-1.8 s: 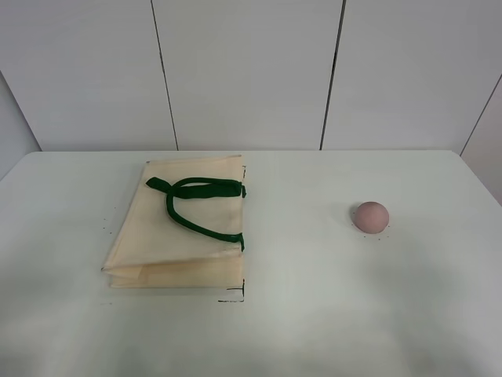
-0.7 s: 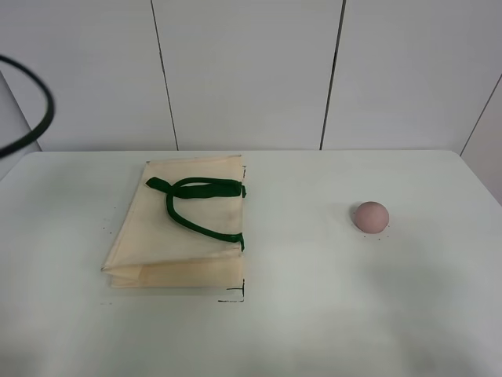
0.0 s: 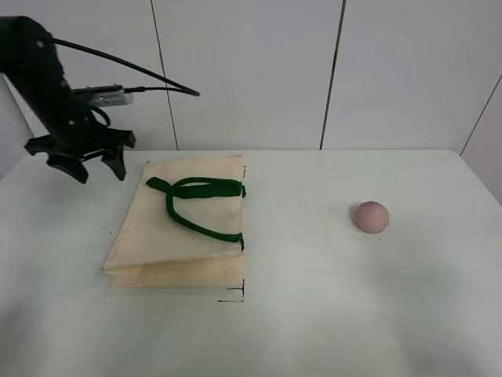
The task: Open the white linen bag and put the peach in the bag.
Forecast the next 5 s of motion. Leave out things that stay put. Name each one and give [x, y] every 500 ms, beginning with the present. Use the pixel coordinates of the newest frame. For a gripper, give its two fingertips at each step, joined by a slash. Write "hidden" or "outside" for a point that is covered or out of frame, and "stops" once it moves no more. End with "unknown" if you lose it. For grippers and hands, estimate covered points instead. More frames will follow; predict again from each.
white linen bag with green handles: [182, 224] [182, 224] [182, 224] [182, 225] [179, 223] [175, 215] [172, 205] [169, 199] stops
left gripper: [84, 184]/[122, 181] [150, 194]/[183, 189] [156, 214]/[187, 211] [165, 219]/[182, 218] [167, 190]/[171, 189] [152, 122]/[157, 122] [140, 83]/[145, 83] [135, 69]/[141, 69] [137, 67]/[143, 67] stops
right gripper: outside outside outside outside outside outside outside outside outside [381, 180]/[434, 175] [353, 205]/[400, 200]

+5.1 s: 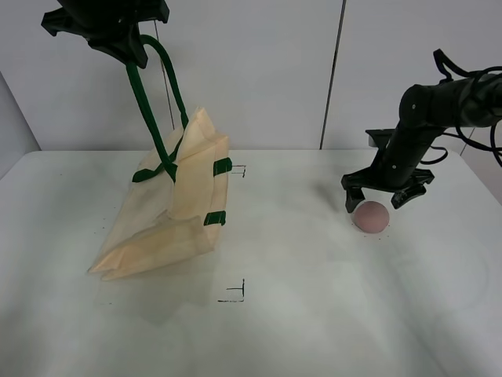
white linen bag with green handles: [170, 200] [170, 200] [170, 200] [169, 198] [168, 194] [171, 193] [172, 193] [176, 193] stops
pink peach: [371, 218] [371, 216] [371, 215] [345, 166] [271, 111] [203, 157] [195, 174] [171, 197] [166, 201] stops
left gripper: [140, 68]/[145, 68] [140, 68]/[145, 68] [140, 68]/[145, 68] [137, 63]/[143, 63] [130, 53]/[136, 53] [126, 48]/[132, 48] stops
right gripper: [349, 212]/[395, 208] [358, 215]/[388, 211] [367, 218]/[382, 213] [344, 172]/[354, 167] [271, 119]/[282, 112] [203, 164]/[214, 157] [188, 183]/[200, 175] [186, 180]/[224, 169] [230, 157]/[276, 146] [319, 134]/[365, 130] [355, 129]/[403, 128]

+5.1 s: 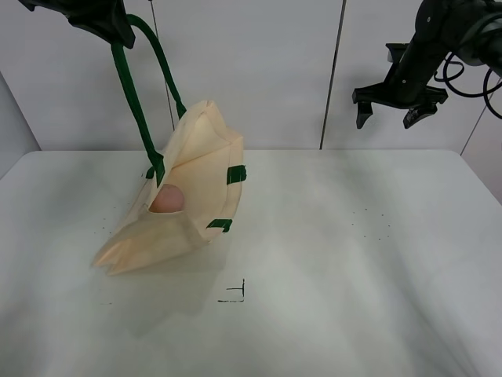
white linen bag with green handles: [179, 192] [179, 192] [179, 192] [179, 192] [179, 192] [180, 201] [183, 216] [183, 220] stops
left gripper: [126, 48]/[132, 48] [126, 48]/[132, 48] [126, 48]/[132, 48] [126, 48]/[132, 48] [126, 48]/[132, 48] [141, 80]/[147, 79] [166, 133]/[172, 132] [161, 160]/[187, 161] [120, 163]/[155, 164] [92, 161]/[129, 160] [40, 155]/[86, 154]
right gripper: [358, 129]/[406, 128] [386, 155]/[440, 155] [443, 232]/[500, 231] outside outside outside outside outside outside outside outside

